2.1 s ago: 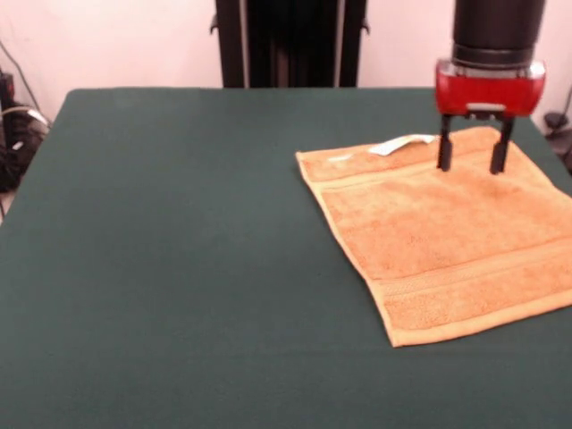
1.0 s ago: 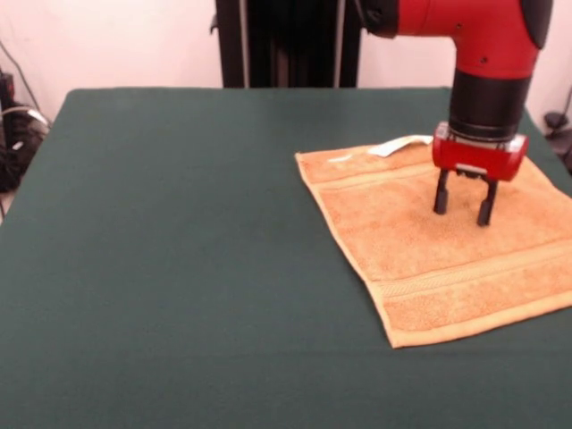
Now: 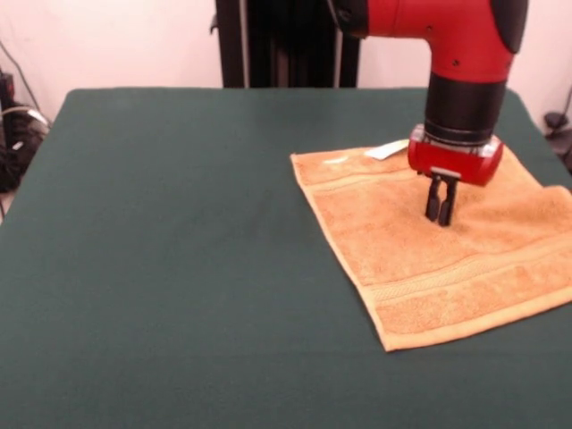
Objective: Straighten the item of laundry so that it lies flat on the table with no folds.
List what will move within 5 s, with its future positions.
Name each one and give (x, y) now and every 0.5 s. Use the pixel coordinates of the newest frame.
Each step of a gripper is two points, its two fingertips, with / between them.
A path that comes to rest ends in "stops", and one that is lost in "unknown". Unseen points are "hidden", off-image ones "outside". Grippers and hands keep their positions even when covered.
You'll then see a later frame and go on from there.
orange towel: (447, 230) (440, 225) (435, 221) stops
gripper: (438, 223)/(438, 223) (433, 202)/(433, 202) (398, 142)/(382, 138) (330, 133)/(305, 128) (318, 147)/(294, 145) (318, 145)/(294, 144) (318, 145)/(294, 144) (317, 147)/(293, 144) (317, 149)/(294, 145) stops

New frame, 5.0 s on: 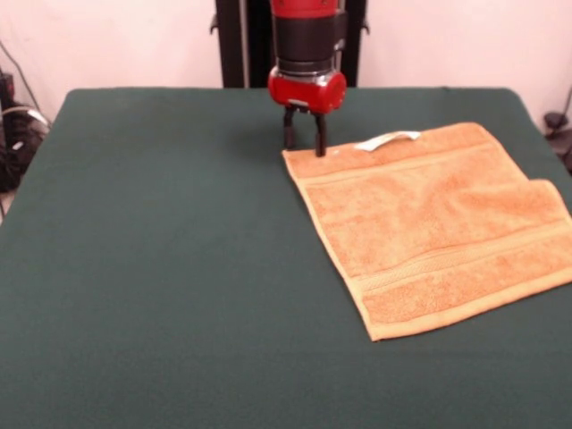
orange towel: (435, 221) (433, 220) (429, 218) (429, 218) (429, 218) (429, 218) (429, 218) (429, 218) (429, 218) (429, 218) (417, 213)
gripper: (318, 153)/(296, 147) (310, 153)/(295, 147) (302, 150)/(302, 150) (303, 148)/(303, 148) (267, 131)/(267, 131) (233, 129)/(228, 127) (252, 134)/(230, 125) (276, 136)/(252, 128) (293, 150)/(271, 142) (295, 157)/(274, 149) (279, 152)/(279, 152)

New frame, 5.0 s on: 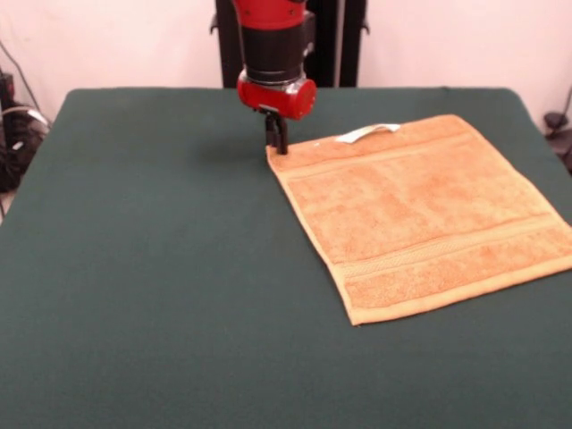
orange towel: (417, 213) (417, 213) (417, 213) (416, 212) (412, 210) (368, 200) (344, 197) stops
gripper: (281, 152)/(278, 151) (279, 152)/(279, 152) (279, 151)/(279, 151) (279, 151)/(279, 151) (273, 145)/(273, 145) (238, 139)/(238, 139) (199, 135)/(199, 135) (210, 141)/(191, 135) (210, 140)/(191, 135) (209, 138)/(189, 133) (187, 122)/(166, 117)

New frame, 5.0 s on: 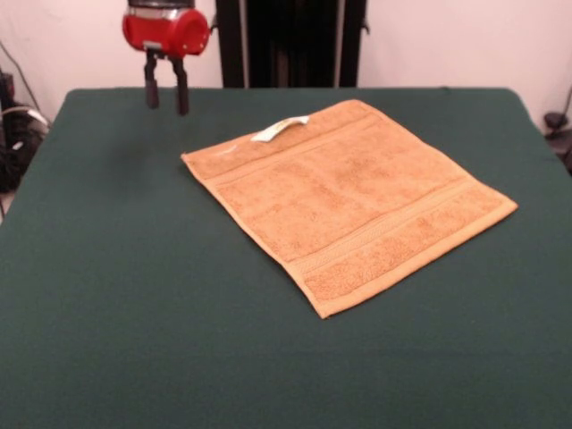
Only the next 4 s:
gripper: (182, 114)/(162, 109) (170, 83)/(147, 78) (162, 77)/(139, 73) (165, 75)/(142, 72) (174, 70)/(151, 66) (186, 67)/(163, 63) (194, 53)/(170, 49) (215, 40)/(191, 36) (206, 22)/(181, 18)

